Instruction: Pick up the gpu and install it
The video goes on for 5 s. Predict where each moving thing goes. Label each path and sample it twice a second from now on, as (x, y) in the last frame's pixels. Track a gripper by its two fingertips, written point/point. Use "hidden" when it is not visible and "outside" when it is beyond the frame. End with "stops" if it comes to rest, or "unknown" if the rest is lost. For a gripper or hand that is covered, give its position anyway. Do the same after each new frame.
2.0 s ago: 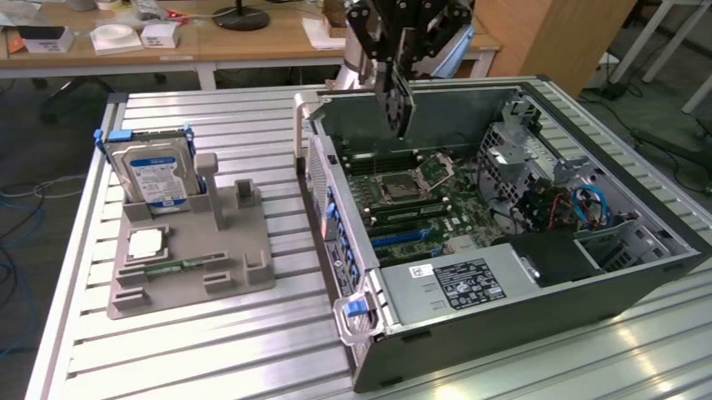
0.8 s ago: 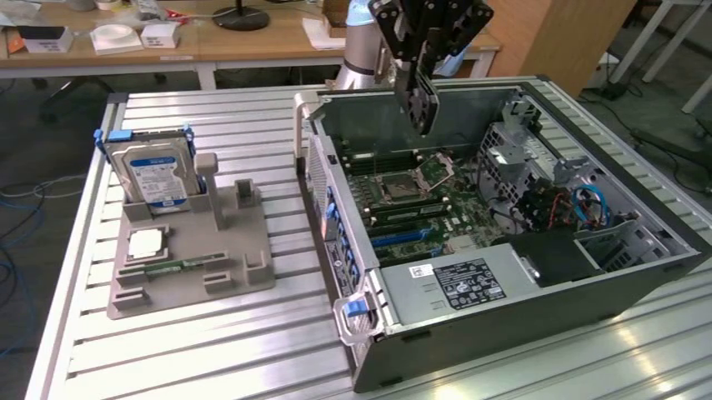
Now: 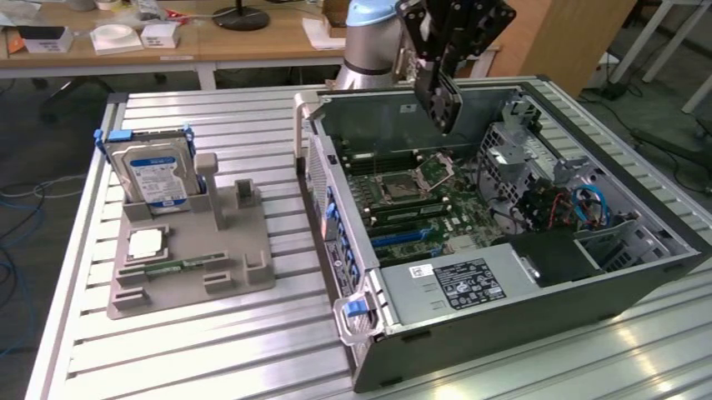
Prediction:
green and black graphics card: (432, 90) (440, 89) (449, 89) (458, 88) (467, 88) stops
gripper: (440, 86)/(428, 87) (455, 86)/(443, 86) (469, 85)/(457, 86) (480, 85)/(468, 86) stops

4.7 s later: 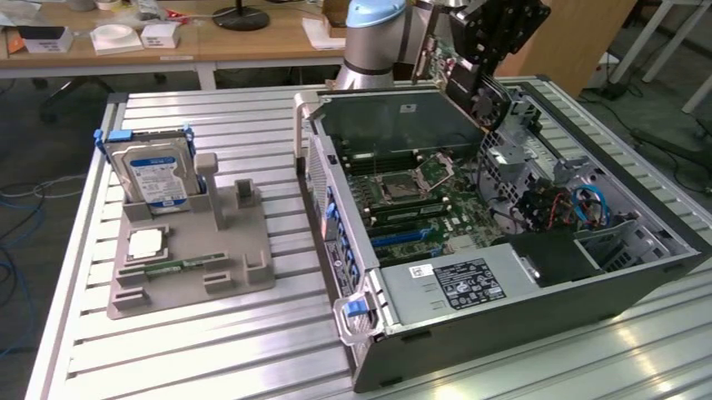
green and black graphics card: (465, 87) (463, 86) (461, 86) (460, 86) (458, 87) (456, 87) (454, 88) (453, 90) (451, 92) stops
gripper: (477, 85)/(467, 87) (476, 85)/(467, 88) (475, 85)/(467, 88) (474, 85)/(467, 89) (473, 85)/(466, 90) (472, 86)/(466, 91) (471, 86)/(466, 92) (469, 87)/(466, 93) (468, 89)/(466, 95) (467, 92)/(466, 98) (466, 95)/(465, 102)

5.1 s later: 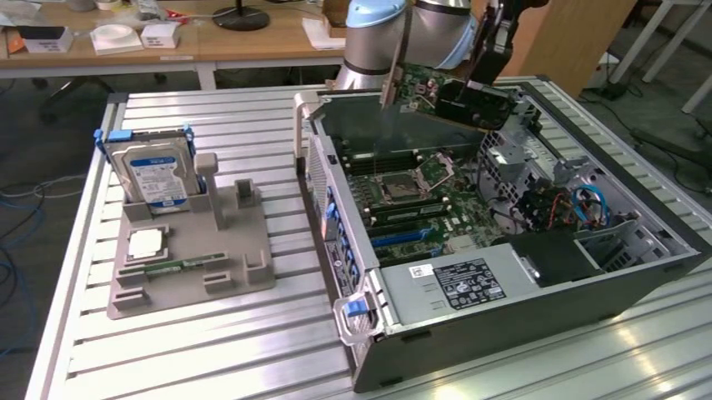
green and black graphics card: (449, 98) (448, 101) (446, 105) (445, 108) (446, 110) (447, 113) (448, 116) (448, 120) (445, 126) (441, 133) (438, 139)
gripper: (466, 96)/(465, 102) (464, 99)/(465, 106) (463, 102)/(465, 109) (463, 104)/(466, 111) (463, 105)/(467, 113) (464, 107)/(469, 115) (467, 109)/(471, 117) (464, 114)/(469, 121) (463, 120)/(467, 128) (460, 125)/(464, 133) (458, 131)/(462, 139)

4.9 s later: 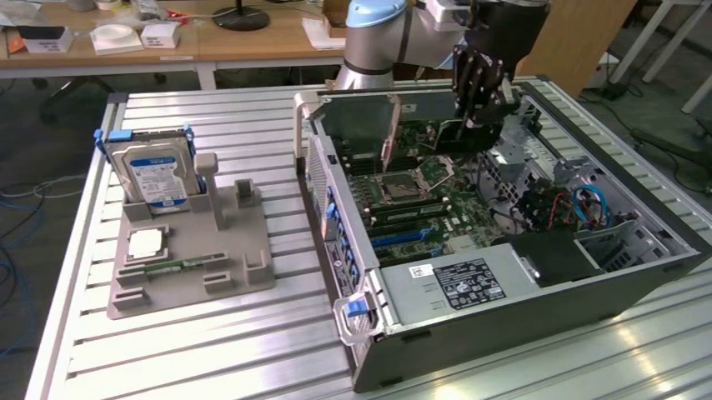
green and black graphics card: (438, 138) (436, 143) (434, 149) (434, 155) (435, 161) (436, 167) (438, 173) (436, 179) (432, 183) (427, 188) (424, 191)
gripper: (458, 130)/(463, 138) (455, 135)/(460, 143) (453, 140)/(458, 148) (451, 146)/(456, 154) (451, 150)/(455, 158) (453, 155)/(457, 163) (456, 163)/(461, 171) (456, 169)/(461, 177) (450, 172)/(455, 181) (447, 177)/(451, 185) (444, 181)/(449, 190)

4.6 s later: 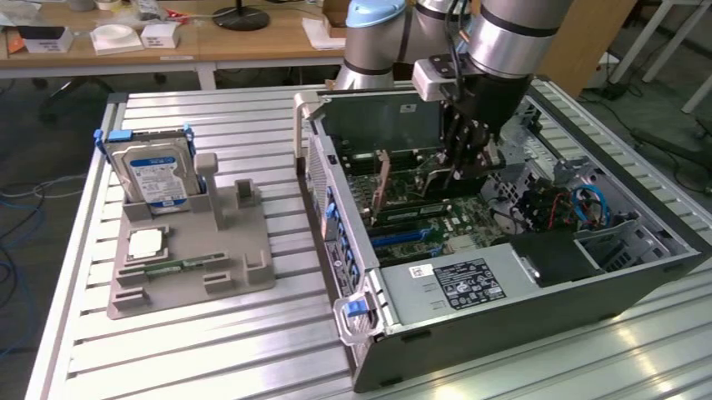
green and black graphics card: (426, 189) (424, 192) (422, 195) (420, 198) (418, 201) (415, 204) (412, 207) (409, 210) (406, 213) stops
gripper: (446, 178)/(451, 186) (444, 182)/(448, 191) (441, 186)/(446, 194) (441, 187)/(445, 196) (435, 191)/(440, 199) (431, 194)/(436, 202) (426, 199)/(430, 207) (424, 202)/(429, 210) (424, 205)/(428, 214) stops

